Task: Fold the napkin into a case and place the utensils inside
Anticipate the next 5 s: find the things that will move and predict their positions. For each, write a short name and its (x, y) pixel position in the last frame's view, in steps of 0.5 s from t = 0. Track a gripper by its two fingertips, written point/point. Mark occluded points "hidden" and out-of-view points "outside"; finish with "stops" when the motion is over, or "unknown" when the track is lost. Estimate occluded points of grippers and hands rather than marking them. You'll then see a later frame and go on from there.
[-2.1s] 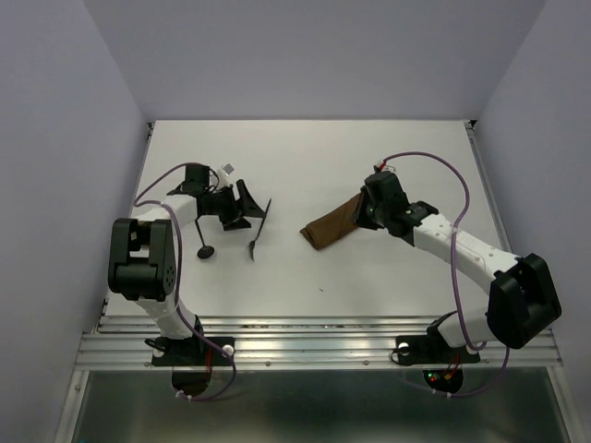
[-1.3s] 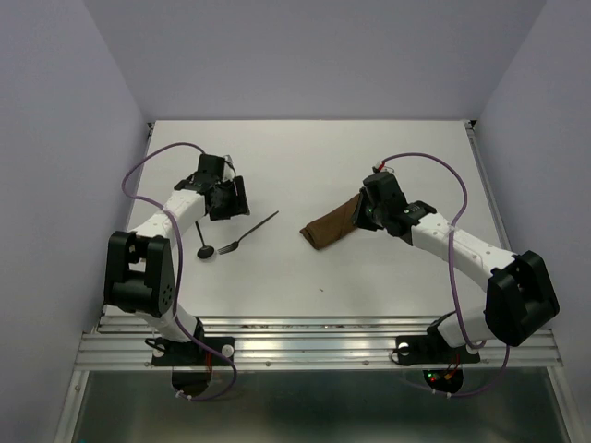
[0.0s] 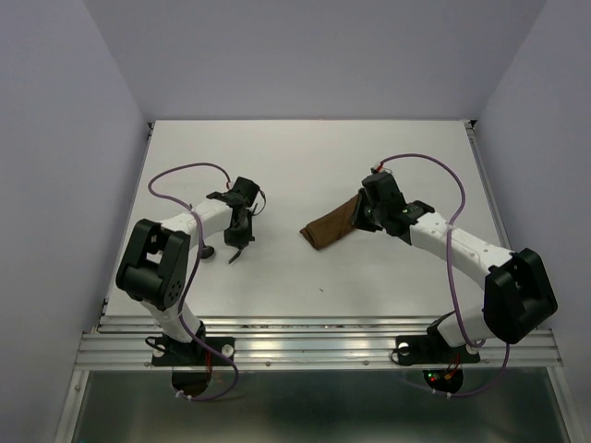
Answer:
black fork: (245, 235) (248, 233) (258, 238) (252, 233) (248, 232) (255, 237) (266, 243) (264, 241) (259, 238) stops
robot's left gripper: (242, 246)/(242, 246) (236, 239)/(236, 239) (240, 238)/(260, 241) (226, 234)/(245, 234) (241, 239)/(242, 239) (241, 240)/(241, 240) (253, 246)/(254, 246) (260, 240)/(271, 242) (259, 238)/(277, 241) (265, 241)/(275, 243) (252, 229)/(272, 233)
robot's right gripper: (350, 220)/(354, 221) (349, 221)/(353, 221) (349, 221)/(353, 222) (349, 221)/(353, 222) (349, 221)/(353, 222) (348, 222)/(352, 223) (348, 223)/(352, 224) (348, 223)/(352, 224) (350, 219)/(356, 221) (362, 215)/(373, 218) (363, 216)/(374, 219)

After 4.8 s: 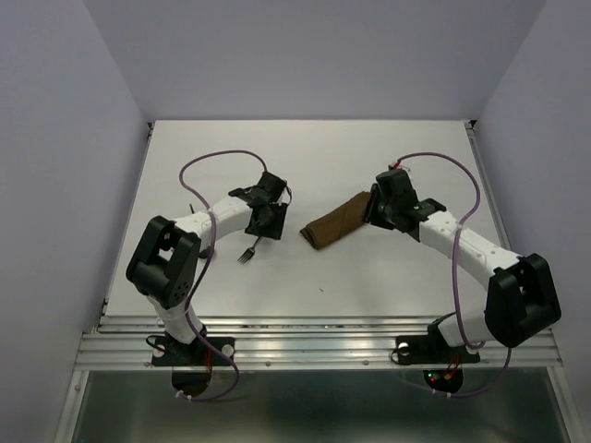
brown folded napkin: (342, 220) (342, 220) (342, 220) (340, 219) (333, 224) (326, 229) (324, 230) (323, 230) (321, 233) stops
black fork: (259, 237) (259, 237) (259, 235) (274, 234) (286, 240) (297, 245) (303, 245) (308, 242) (316, 233) stops
robot's left gripper: (260, 234)/(276, 237) (249, 235)/(265, 237) (261, 235)/(261, 235) (276, 232)/(276, 232) (299, 237)/(299, 237) (302, 245)/(302, 245) (304, 251)/(304, 251) (310, 246)/(310, 246) (314, 241)/(314, 241) (317, 235)/(317, 235) (316, 234)/(316, 234)
robot's right gripper: (363, 215)/(374, 218) (363, 216)/(375, 219) (388, 213)/(398, 218) (377, 197)/(385, 201) (361, 192)/(370, 196) (340, 194)/(349, 197) (339, 195)/(348, 197) (337, 196)/(346, 198) (334, 198)/(343, 200) stops

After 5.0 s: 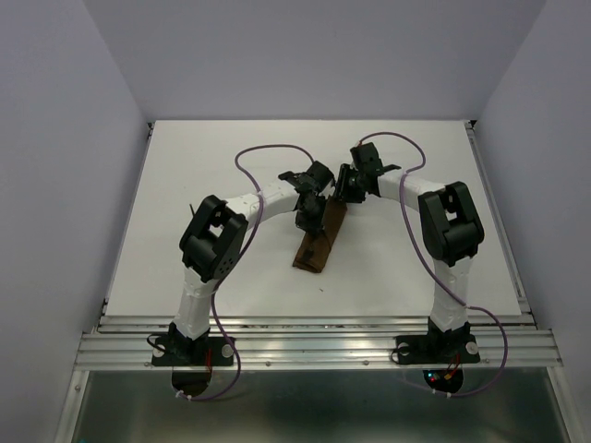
brown folded napkin: (320, 234) (319, 234) (316, 233) (306, 229) (302, 228) stops
black fork: (318, 229) (318, 229) (316, 226) (309, 224) (303, 227) stops
robot's left gripper: (316, 234)/(316, 234) (316, 234)/(316, 234) (314, 231)/(314, 231) (306, 226)/(306, 226) (299, 223)/(306, 225) (289, 209)/(300, 212) (264, 220)/(271, 221) (266, 242)/(272, 242) (275, 213)/(283, 214) (295, 232)/(302, 233) (296, 238)/(301, 239)
robot's right gripper: (332, 200)/(340, 202) (332, 200)/(340, 202) (332, 200)/(340, 202) (332, 201)/(341, 203) (347, 216)/(365, 225) (350, 222)/(367, 233) (329, 241)/(335, 245) (325, 221)/(330, 223) (336, 217)/(343, 220) (351, 231)/(359, 234) (352, 232)/(359, 235)

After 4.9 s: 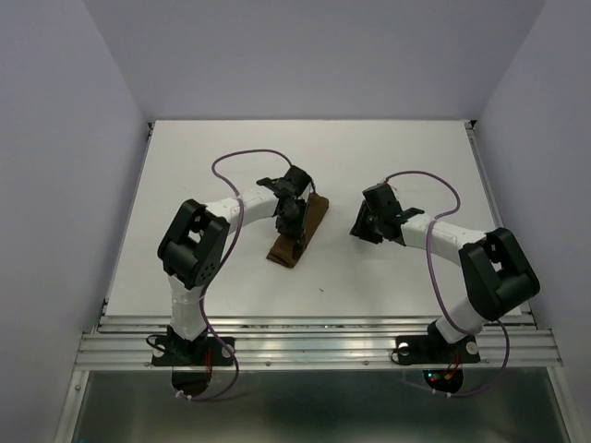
brown folded napkin: (298, 230) (299, 229) (295, 230) (293, 230) (292, 228) (291, 221) (292, 221) (293, 221) (293, 221) (295, 221) (307, 225)
robot's left gripper: (295, 237)/(301, 238) (297, 238)/(298, 238) (290, 238)/(291, 238) (290, 238)/(290, 238) (290, 237)/(290, 237) (289, 235)/(289, 235) (289, 226)/(289, 226) (289, 227)/(290, 227) (280, 224)/(289, 227) (261, 219)/(261, 219) (295, 254)/(295, 254)
robot's right gripper: (352, 232)/(359, 235) (352, 232)/(360, 235) (336, 229)/(349, 236) (304, 227)/(311, 232) (306, 229)/(306, 229) (306, 221)/(306, 221) (306, 222)/(306, 222) (309, 217)/(325, 221) (333, 234)/(350, 239) (344, 254)/(358, 259) (342, 240)/(356, 244)

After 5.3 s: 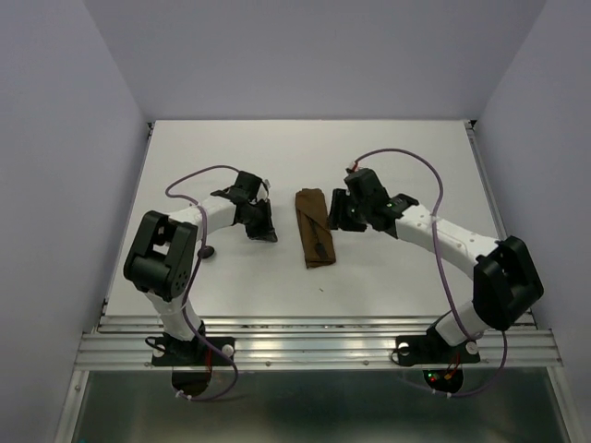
robot's left gripper: (277, 239)/(277, 239) (289, 202)/(289, 202) (292, 205)/(292, 205) (292, 212)/(292, 212) (288, 232)/(288, 232) (297, 241)/(297, 241) (298, 244)/(298, 244) (299, 244)/(299, 244) (299, 244)/(299, 244) (293, 242)/(293, 242) (239, 205)/(240, 205)
robot's right gripper: (327, 224)/(340, 225) (314, 231)/(325, 229) (316, 239)/(320, 238) (316, 237)/(316, 237) (312, 232)/(312, 232) (311, 231)/(311, 231) (310, 233)/(310, 233) (307, 235)/(307, 235) (307, 237)/(307, 237) (301, 224)/(318, 225) (355, 209)/(373, 214)

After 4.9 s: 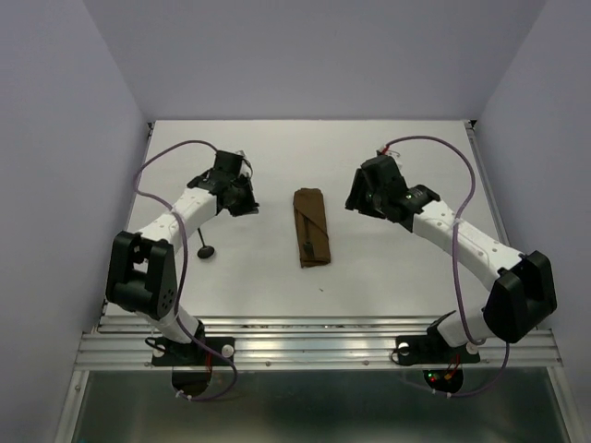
black spoon: (200, 235) (200, 235) (202, 233) (232, 237) (275, 247) (276, 248) (278, 251) (285, 249) (306, 238) (322, 253) (329, 258)
robot's left gripper: (257, 211)/(257, 211) (178, 220)/(191, 212) (194, 236)/(201, 232) (236, 228)/(236, 228) (263, 244)/(277, 237) (207, 208)/(221, 198) (202, 212)/(217, 203) (211, 210)/(225, 202) (222, 209)/(235, 201) (228, 210)/(241, 202) (229, 209)/(241, 201)
robot's right gripper: (346, 202)/(363, 207) (354, 226)/(372, 230) (348, 224)/(365, 229) (344, 227)/(361, 231) (313, 234)/(333, 234) (272, 232)/(291, 229) (273, 244)/(278, 242) (279, 241)/(279, 241) (315, 249)/(315, 249) (323, 257)/(323, 257) (325, 250)/(325, 250)

